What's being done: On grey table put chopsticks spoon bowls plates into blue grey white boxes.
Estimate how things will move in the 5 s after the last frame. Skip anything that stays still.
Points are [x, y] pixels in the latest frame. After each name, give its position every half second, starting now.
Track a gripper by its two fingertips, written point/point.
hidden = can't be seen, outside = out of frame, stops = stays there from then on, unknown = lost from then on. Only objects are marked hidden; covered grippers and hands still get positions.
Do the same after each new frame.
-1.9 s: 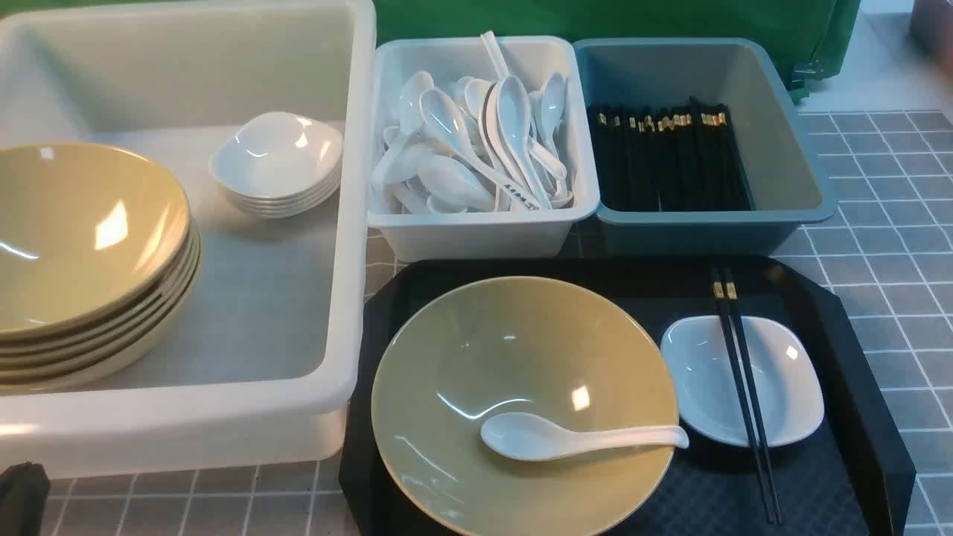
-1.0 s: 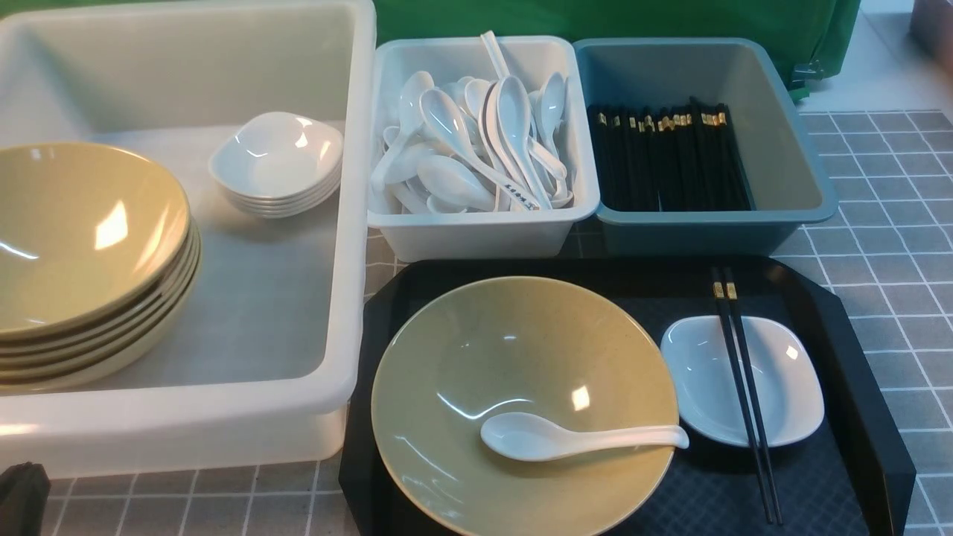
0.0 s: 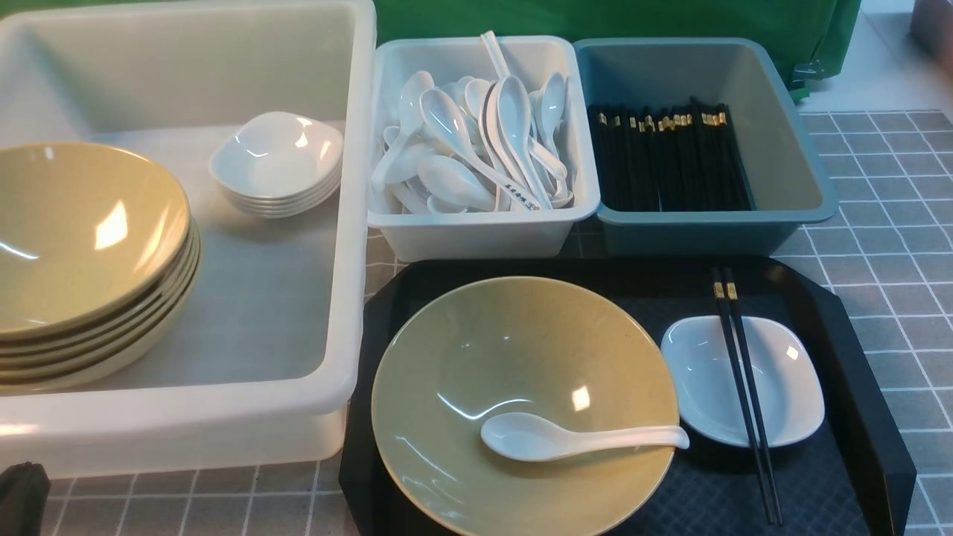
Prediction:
pair of black chopsticks: [748, 395] [748, 395] [748, 395] [748, 395] [748, 395] [748, 395] [748, 395] [748, 395] [748, 395] [775, 379] [792, 318]
robot's left gripper: [27, 480]/[27, 480] [20, 471]/[20, 471] [64, 460]/[64, 460] [86, 440]/[86, 440] [29, 340]/[29, 340] [185, 346]/[185, 346] [423, 389]/[423, 389] [433, 443]/[433, 443] [446, 427]/[446, 427] [444, 429]/[444, 429] [481, 388]/[481, 388]
robot's right gripper: outside outside outside outside outside [903, 384]/[907, 381] [733, 379]/[784, 366] [698, 377]/[761, 367] [714, 381]/[760, 376] [728, 384]/[746, 382] [778, 321]/[797, 316]

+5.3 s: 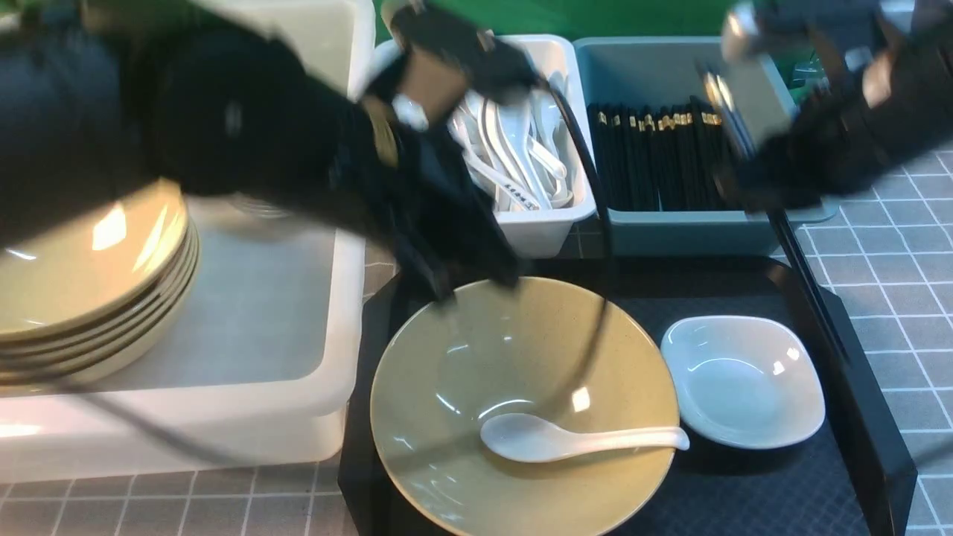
pair of black chopsticks: [774, 213] [729, 151] [694, 138] [695, 169] hidden hidden hidden hidden [695, 170] stops
white soup spoon: [575, 438] [577, 440] [581, 442] [576, 439] [575, 438] [575, 432] [566, 329] [556, 203] [545, 77] [508, 73] [500, 114]
robot's left gripper: [485, 243]/[485, 243] [466, 112]/[466, 112] [473, 121]/[473, 121] [334, 183]/[334, 183] [243, 413]/[243, 413] [315, 478]/[315, 478] [319, 469]/[319, 469] [332, 413]/[332, 413] [385, 215]/[385, 215] [338, 204]/[338, 204] [348, 217]/[348, 217]
robot's right gripper: [749, 208]/[768, 203] [694, 39]/[710, 39] [678, 128]/[698, 129] [619, 47]/[660, 29] [598, 346]/[619, 301] [597, 442]/[600, 394] [606, 470]/[608, 424] [582, 383]/[585, 365] [550, 116]/[564, 105] [509, 100]/[526, 94] [504, 108]/[556, 86]

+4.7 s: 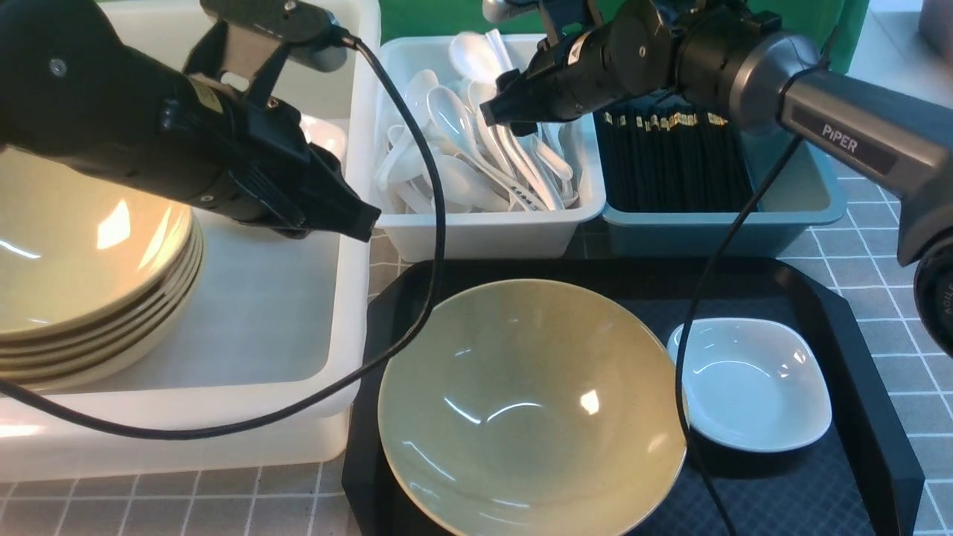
white soup spoon: [500, 89] [500, 131] [500, 131] [500, 131] [500, 131] [500, 131] hidden [500, 131] stops
large beige bowl: [532, 409] [532, 409] [530, 409] [529, 408] [536, 405] [536, 345] [370, 158] [104, 160] [49, 207] [44, 227] [43, 229]
robot's left gripper: [345, 205]/[345, 205] [363, 244]/[363, 244] [419, 222]/[420, 223] [444, 266]/[480, 294] [456, 311]/[483, 334] [474, 274]/[475, 275] [165, 42]/[167, 42] outside outside outside [339, 183]/[404, 199]
robot's right gripper: [495, 115]/[536, 102] [547, 121]/[583, 99] [699, 252]/[703, 248] [857, 299]/[861, 294] [890, 295]/[896, 288] [879, 305]/[885, 297] [634, 345]/[638, 334] [618, 353]/[621, 340] [626, 351]/[629, 337] [679, 319]/[683, 305] [874, 351]/[883, 340]

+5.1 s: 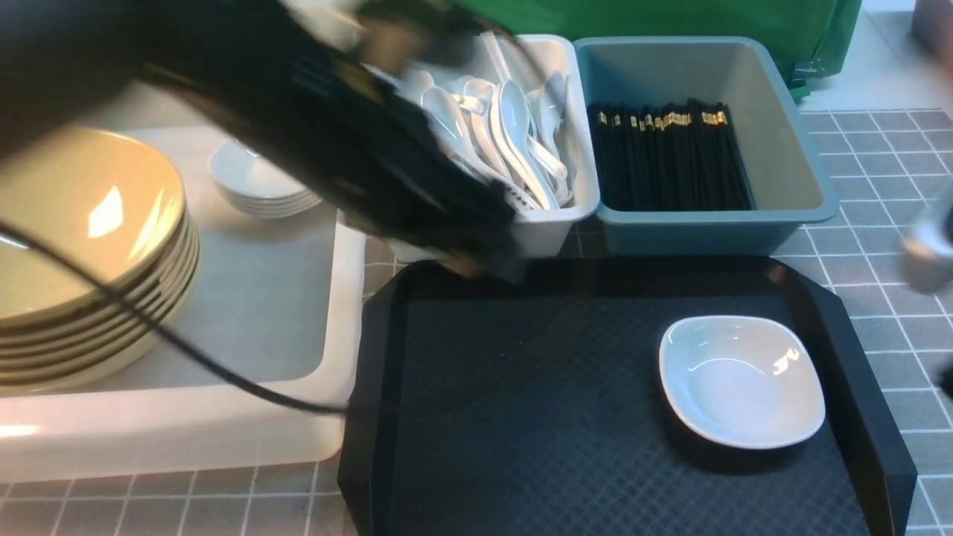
small white dish: [742, 381] [742, 381] [747, 387] [576, 287] [277, 115] [215, 90] [265, 107] [272, 149] stops
robot's left gripper: [441, 235]/[502, 259] [663, 318]/[720, 348] [679, 345]/[724, 368] [656, 263]/[658, 264] [221, 5]/[223, 6] [156, 52]/[158, 52] [220, 81]/[221, 81] [197, 126]/[244, 128] outside [19, 116]/[19, 116] outside
robot's right gripper: [948, 383]/outside outside outside outside [709, 381]/[712, 375] [560, 334]/[563, 328] [546, 282]/[549, 276] [552, 303]/[555, 297] [596, 276]/[599, 270] [712, 310]/[717, 300] [793, 221]/[801, 206]

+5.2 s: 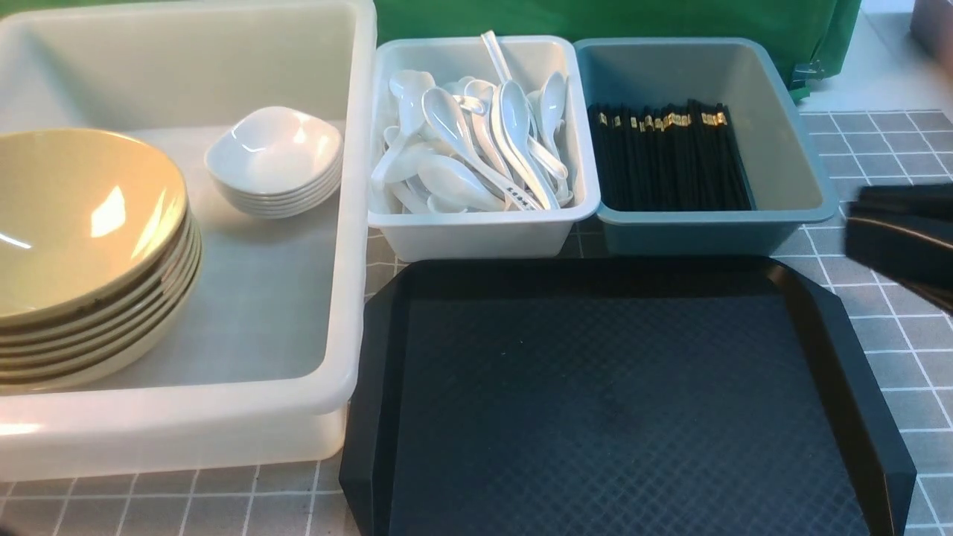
robot's left gripper: outside outside outside outside outside outside outside outside outside outside [37, 479]/[37, 479]
robot's right gripper: [846, 227]/[855, 212] [911, 175]/[922, 159] [915, 166]/[928, 149] [943, 277]/[947, 273] outside outside stops

